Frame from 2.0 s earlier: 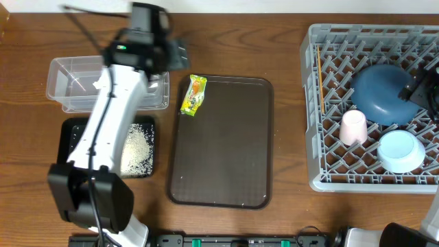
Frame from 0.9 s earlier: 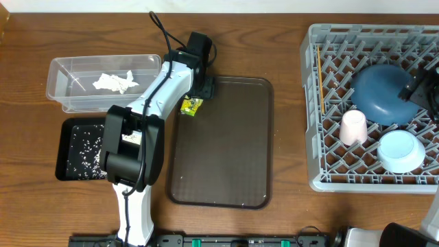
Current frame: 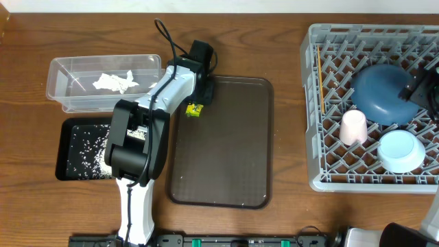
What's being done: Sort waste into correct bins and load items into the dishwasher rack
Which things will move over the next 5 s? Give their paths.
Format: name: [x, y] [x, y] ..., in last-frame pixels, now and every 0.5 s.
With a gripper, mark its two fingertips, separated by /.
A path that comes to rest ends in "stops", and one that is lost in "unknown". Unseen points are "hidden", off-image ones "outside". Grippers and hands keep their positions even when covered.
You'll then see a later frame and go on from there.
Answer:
yellow snack wrapper: [195, 97] [197, 91] [156, 89] [123, 88] [123, 90] stops
robot's left gripper: [193, 97]/[204, 99] [197, 88]/[198, 88] [134, 62]/[136, 60] [102, 78]/[115, 59] [92, 106]/[107, 83] [102, 203]/[124, 171] [103, 215]/[128, 181] [127, 154]/[162, 152] [127, 138]/[164, 143] [123, 139]/[158, 139] [119, 142]/[153, 139]

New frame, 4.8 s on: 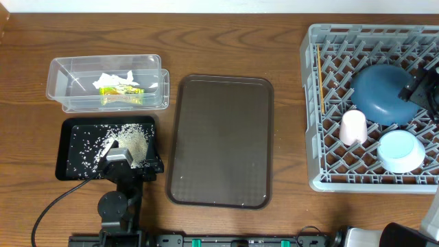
robot's right gripper: [415, 94]/outside [415, 94]/outside [415, 94]/outside [418, 94]/outside [423, 71]/outside [356, 117]/[395, 129] [333, 133]/[367, 138] [329, 138]/[365, 141] stops

